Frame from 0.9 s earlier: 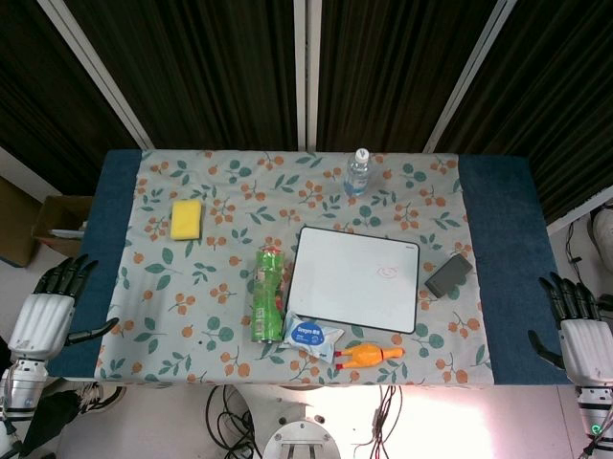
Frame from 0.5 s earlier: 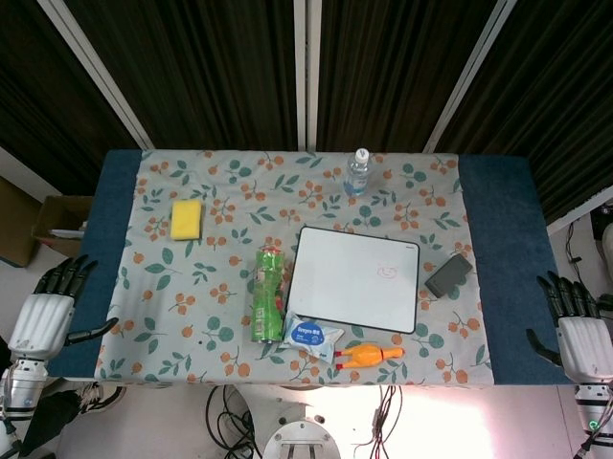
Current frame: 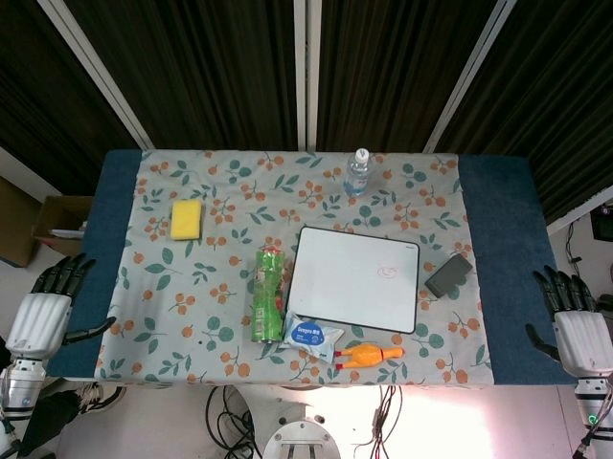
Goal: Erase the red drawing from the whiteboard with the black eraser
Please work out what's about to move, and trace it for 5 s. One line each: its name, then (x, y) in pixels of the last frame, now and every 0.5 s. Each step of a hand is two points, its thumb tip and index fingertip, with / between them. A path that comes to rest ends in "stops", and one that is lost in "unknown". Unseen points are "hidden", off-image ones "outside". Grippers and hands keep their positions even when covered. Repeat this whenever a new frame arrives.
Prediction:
black eraser: (448, 275) (448, 275) (448, 275) (448, 275) (447, 275) (445, 269) (408, 260) (379, 260) (376, 267) (381, 278) (385, 279)
right robot hand: (527, 325)/(533, 273) (494, 305)/(477, 258) (467, 295)/(442, 250) (449, 293)/(426, 249) (445, 292)/(430, 262) (441, 282)/(431, 255) (403, 273)/(393, 246) (372, 274)/(361, 246) (370, 280)/(359, 253) (374, 291)/(363, 264) (379, 293)/(368, 265)

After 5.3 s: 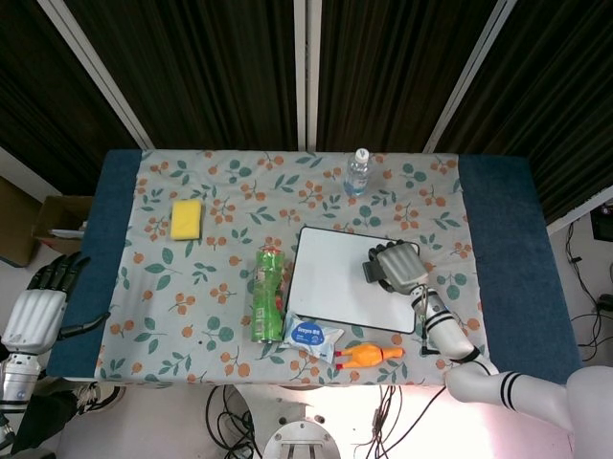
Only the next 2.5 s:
black eraser: (387, 268) (387, 266) (387, 273) (398, 283) (455, 266) (470, 286)
right robot hand: (380, 281)/(371, 253) (380, 280)/(371, 251) (379, 287)/(370, 258) (392, 297)/(382, 268) (447, 280)/(441, 251) (463, 299)/(456, 272)

